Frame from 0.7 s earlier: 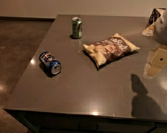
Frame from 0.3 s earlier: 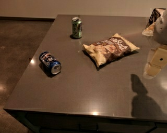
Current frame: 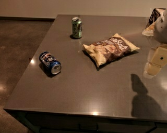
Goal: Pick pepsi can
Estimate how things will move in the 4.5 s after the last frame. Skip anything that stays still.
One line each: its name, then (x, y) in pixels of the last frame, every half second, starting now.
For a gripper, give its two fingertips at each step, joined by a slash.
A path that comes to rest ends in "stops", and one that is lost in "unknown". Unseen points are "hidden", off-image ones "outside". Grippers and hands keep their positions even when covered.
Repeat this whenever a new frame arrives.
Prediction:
blue pepsi can: (50, 63) (50, 63) (50, 63) (50, 63) (50, 63) (50, 63) (50, 63) (51, 62) (52, 60) (55, 55)
robot gripper: (148, 77)/(144, 34) (126, 72)/(128, 33) (100, 71)/(107, 34) (76, 72)/(85, 37) (59, 76)/(71, 41) (44, 79)/(59, 46) (41, 79)/(58, 52) (43, 76)/(58, 55) (48, 70)/(57, 55) (54, 62)/(58, 52)

